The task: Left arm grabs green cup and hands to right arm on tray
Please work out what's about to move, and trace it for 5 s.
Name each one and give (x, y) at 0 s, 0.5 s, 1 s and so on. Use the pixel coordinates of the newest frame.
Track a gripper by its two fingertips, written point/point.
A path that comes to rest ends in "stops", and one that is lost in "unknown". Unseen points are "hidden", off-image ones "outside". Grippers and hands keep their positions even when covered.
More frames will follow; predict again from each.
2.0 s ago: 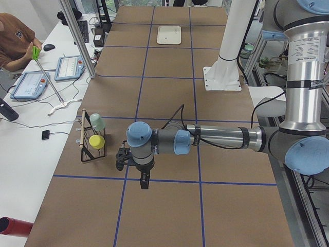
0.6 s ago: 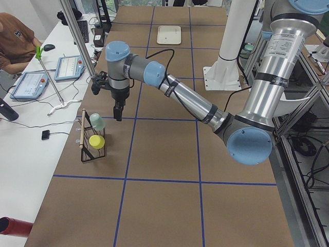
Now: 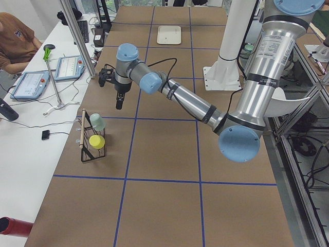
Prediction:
pale green cup: (97, 122) (97, 122) (97, 122) (97, 122) (97, 122) (97, 122) (97, 122) (97, 122) (97, 122) (95, 119) (93, 112)
robot's left gripper: (119, 109)/(122, 95) (117, 109)/(116, 96) (114, 117)/(112, 106) (105, 119)/(103, 108) (104, 122)/(102, 111) (103, 123)/(101, 112) (101, 124)/(100, 113) (100, 124)/(98, 114) (99, 124)/(97, 115) (96, 122)/(95, 114) (92, 114)/(91, 107)

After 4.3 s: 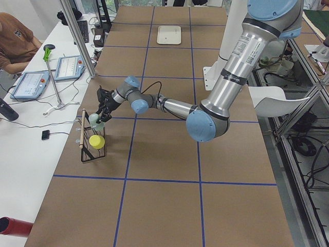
pale green cup: (96, 122) (94, 114) (91, 107) (93, 98) (104, 86) (120, 69) (136, 52) (143, 49) (148, 47) (155, 46) (162, 43)
robot's left gripper: (98, 123)/(96, 116) (93, 116)/(92, 109) (91, 110)/(90, 101) (93, 100)/(91, 91) (107, 91)/(103, 82) (129, 74)/(123, 66) (142, 56)/(135, 50) (146, 47)/(139, 41) (152, 50)/(146, 44) (160, 50)/(153, 45) (168, 46)/(161, 41)
robot's right gripper: (166, 7)/(166, 3) (166, 7)/(166, 3) (166, 6)/(166, 2) (163, 3)/outside (155, 3)/outside (149, 8)/(149, 7) (147, 13)/(148, 16) (149, 17)/(150, 24) (155, 17)/(156, 26) (158, 18)/(160, 29) (158, 19)/(159, 30)

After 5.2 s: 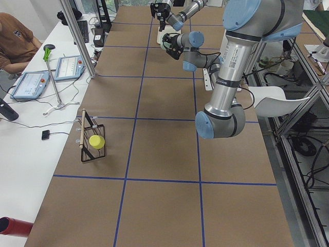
robot's right gripper: (159, 21)/(160, 32) (161, 23)/(162, 34) (161, 27)/(163, 37) (163, 29)/(164, 39) (163, 30)/(165, 40) (164, 34)/(165, 40) (164, 36)/(165, 41) stops

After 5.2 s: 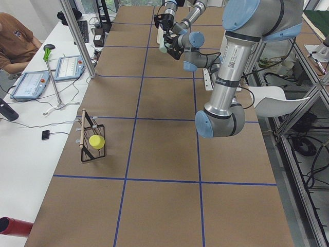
pale green cup: (164, 45) (162, 45) (158, 42) (151, 35) (144, 28) (143, 24) (154, 26) (164, 28) (168, 30) (169, 32) hidden
robot's left gripper: (169, 46)/(166, 43) (173, 48)/(164, 40) (173, 48)/(164, 39) (172, 49)/(164, 39) (169, 52)/(163, 40) (160, 62)/(158, 49) (154, 68)/(153, 56) (153, 70)/(152, 58) stops
robot's right gripper: (165, 39)/(165, 40) (164, 39)/(164, 40) (158, 38)/(158, 38) (144, 34)/(144, 34) (138, 24)/(138, 24) (146, 22)/(145, 22) (158, 22)/(158, 21) (167, 28)/(166, 28) (171, 32)/(171, 31) (171, 33)/(171, 32) (170, 30)/(167, 26)

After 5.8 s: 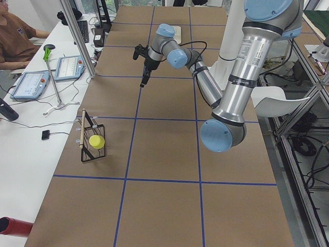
robot's left gripper: (141, 88)/(144, 78) (138, 118)/(144, 105) (138, 153)/(146, 137) (143, 172)/(148, 154) (138, 179)/(143, 160) (139, 176)/(143, 157) (142, 179)/(145, 160) (144, 184)/(147, 164) stops
robot's right gripper: (160, 2)/outside outside (163, 1)/outside (166, 4)/outside (167, 5)/(165, 1) stops

